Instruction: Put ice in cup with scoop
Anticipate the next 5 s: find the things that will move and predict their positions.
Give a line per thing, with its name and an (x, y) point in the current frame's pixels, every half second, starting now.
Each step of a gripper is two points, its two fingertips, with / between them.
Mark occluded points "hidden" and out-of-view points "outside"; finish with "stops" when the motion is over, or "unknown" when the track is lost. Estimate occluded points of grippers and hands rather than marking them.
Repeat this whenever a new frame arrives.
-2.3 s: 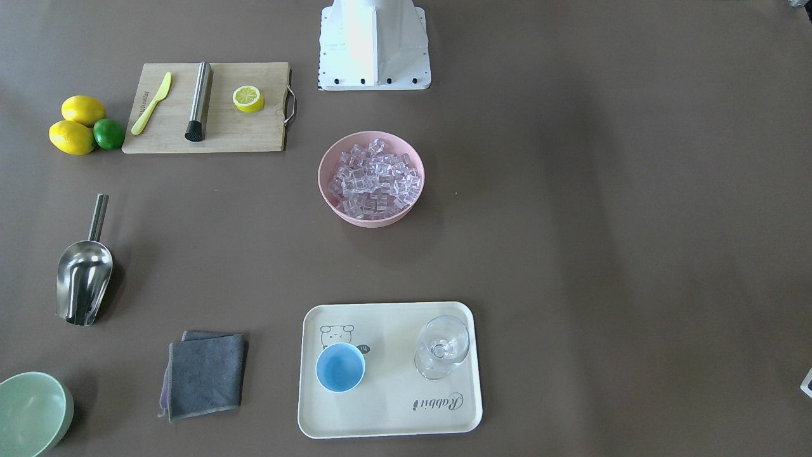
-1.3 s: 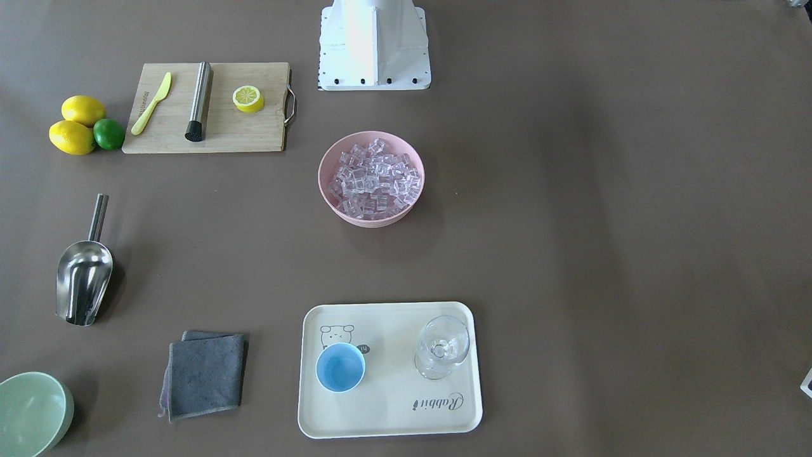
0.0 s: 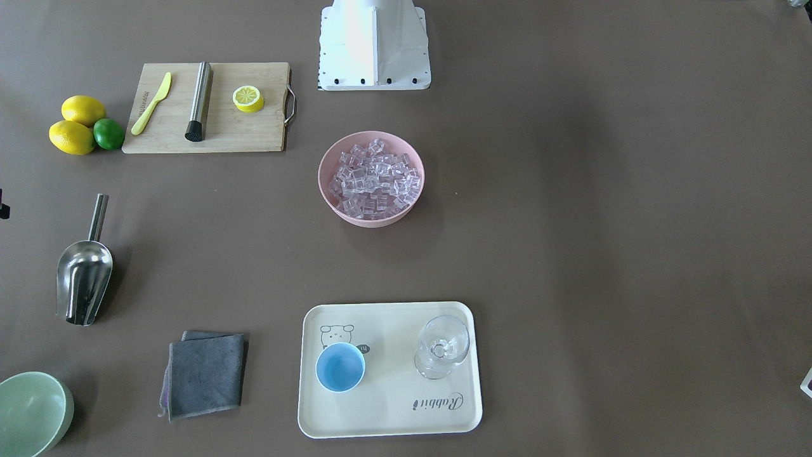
metal ice scoop: (86, 268) (86, 268) (86, 268) (86, 268) (86, 268) (87, 259) (88, 247) (91, 229) (97, 201) (114, 170) (169, 129)
robot's left gripper: outside outside/(796, 180) (775, 198)/(727, 190) (676, 202)/(631, 183) (627, 200)/(588, 175) (563, 195)/(532, 163) (509, 193)/(486, 156) (473, 199)/(457, 160) (446, 211)/(436, 175) (438, 210)/(430, 175) (431, 208)/(423, 173)
robot's right gripper: (4, 214)/outside (87, 212)/(37, 216) (120, 217)/(73, 217) (119, 223)/(74, 222) (117, 223)/(81, 222) (115, 223)/(89, 223) (111, 216)/(101, 215) (111, 176)/(100, 177) (99, 155)/(86, 159) (99, 135)/(87, 142) (125, 105)/(116, 113)

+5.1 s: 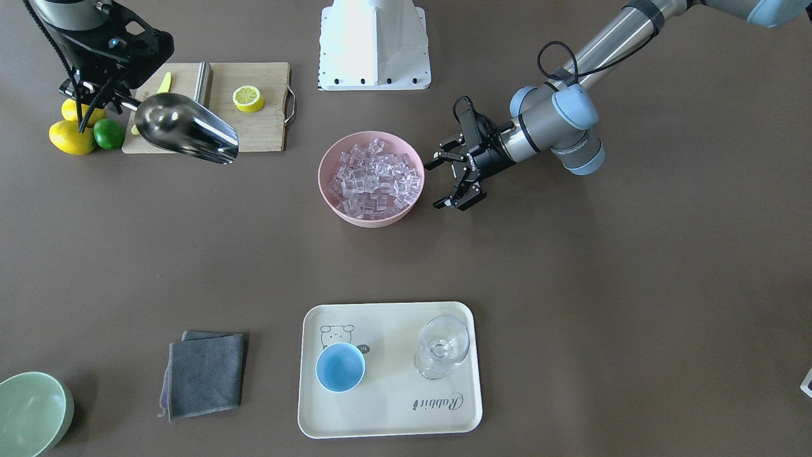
metal ice scoop: (175, 124) (203, 128) (230, 131) (257, 136) (281, 142) (292, 153) (304, 162) (315, 168) (326, 174) (334, 178) (340, 181)
robot's left gripper: (430, 208)/(422, 173) (418, 206)/(411, 170) (416, 208)/(407, 173) (413, 209)/(405, 174) stops
robot's right gripper: (126, 103)/(117, 112) (127, 98)/(121, 108) (171, 119)/(167, 129) (196, 121)/(195, 132) (224, 129)/(223, 140) (240, 137)/(238, 147) (248, 142)/(247, 152) (261, 147)/(259, 157) (274, 155)/(272, 164) (286, 163)/(284, 171) (290, 163)/(288, 171)

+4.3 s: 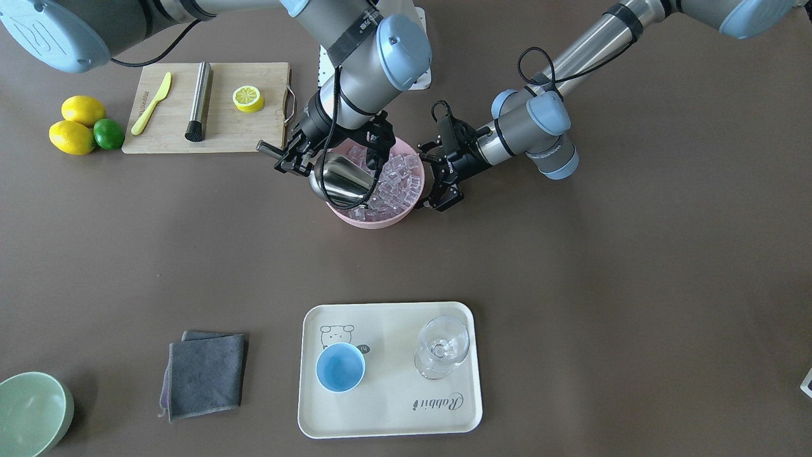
metal ice scoop: (331, 176) (337, 180) (344, 183) (348, 186) (350, 187) (352, 187) (354, 183) (357, 170) (353, 170) (331, 200) (313, 229)
clear ice cube: (383, 199) (385, 201) (387, 202) (389, 203) (389, 204) (390, 205) (393, 200) (398, 186) (393, 185) (363, 217) (337, 249)
robot's right gripper: (282, 160)/(279, 169) (289, 161)/(286, 170) (292, 166)/(289, 174) (301, 173)/(297, 181) (303, 171)/(299, 179) (301, 169)/(297, 176) (305, 173)/(301, 180) (315, 166)/(310, 173) (314, 156)/(307, 163) (307, 171)/(299, 177) (279, 204)/(270, 211)

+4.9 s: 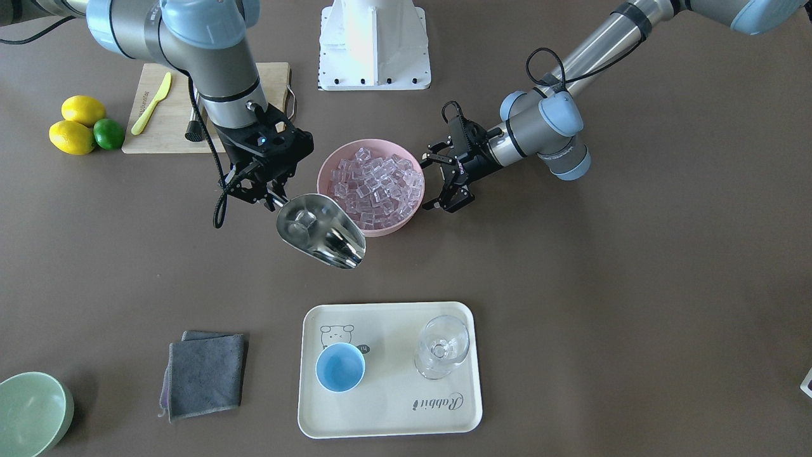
metal ice scoop: (313, 225) (309, 253) (305, 282) (301, 294) (298, 305) (298, 309) (273, 305) (212, 293) (160, 280) (129, 265) (120, 253)
clear ice cube: (339, 244) (329, 274) (318, 305) (320, 319) (323, 332) (336, 352) (346, 366) stops
robot's left gripper: (418, 209)/(410, 173) (432, 212)/(423, 175) (451, 216)/(439, 179) (482, 225)/(467, 186) (533, 227)/(512, 187) (605, 238)/(572, 203) (678, 241)/(637, 212) (735, 228)/(692, 209) (786, 207)/(743, 197) outside/(799, 181) outside
robot's right gripper: (283, 200)/(274, 207) (269, 216)/(258, 223) (278, 219)/(267, 225) (273, 214)/(261, 219) (271, 222)/(258, 227) (267, 225)/(254, 231) (257, 228)/(244, 233) (209, 228)/(195, 232) (157, 212)/(143, 214) (130, 205)/(117, 205) (144, 200)/(132, 199)

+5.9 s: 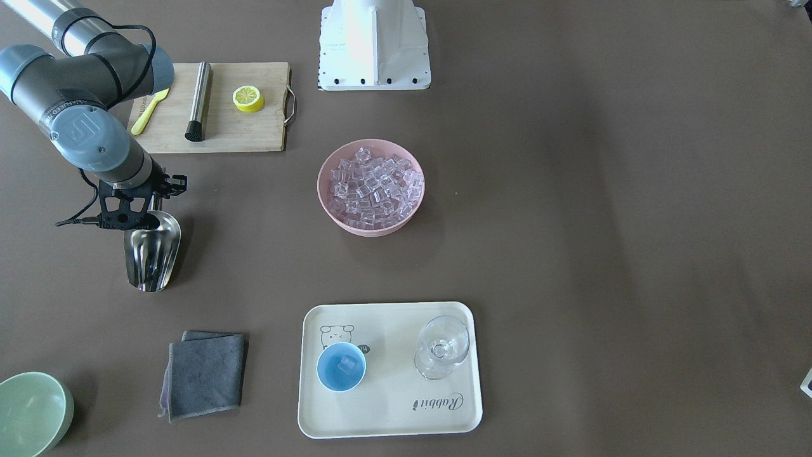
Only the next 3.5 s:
robot's right gripper: (168, 194)/(156, 194) (184, 196)/(143, 196) (163, 201)/(113, 200) (55, 213)/outside outside outside outside outside

